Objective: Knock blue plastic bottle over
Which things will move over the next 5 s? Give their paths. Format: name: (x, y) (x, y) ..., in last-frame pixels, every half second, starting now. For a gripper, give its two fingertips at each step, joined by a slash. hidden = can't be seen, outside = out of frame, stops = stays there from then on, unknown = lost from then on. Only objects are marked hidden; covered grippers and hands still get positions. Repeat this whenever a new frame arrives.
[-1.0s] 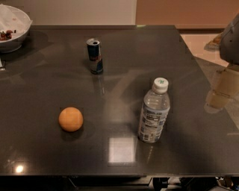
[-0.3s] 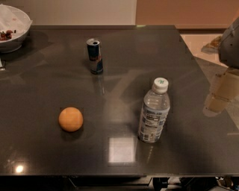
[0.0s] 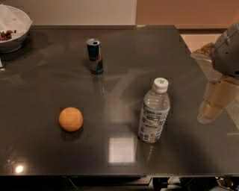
clear plastic water bottle with blue label: (154, 113) (154, 113) (154, 113) (154, 113) (154, 113) (154, 107) (153, 95) (158, 90) (161, 90) stops
robot gripper: (202, 120)/(192, 55) (190, 133)/(174, 67) (179, 143)/(160, 75) (166, 139)/(154, 80) (152, 123)/(151, 92) (151, 114)/(150, 86) (148, 101)/(149, 76) (150, 96)/(150, 74) (154, 95)/(153, 74) (154, 95)/(152, 75) (153, 95)/(152, 76)

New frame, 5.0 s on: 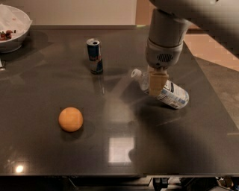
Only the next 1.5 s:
clear plastic water bottle with blue label: (162, 90) (158, 91) (155, 96) (155, 101)
robot gripper: (153, 95)/(152, 76) (152, 102)/(150, 72) (153, 111)/(148, 71) (153, 116)/(148, 71)

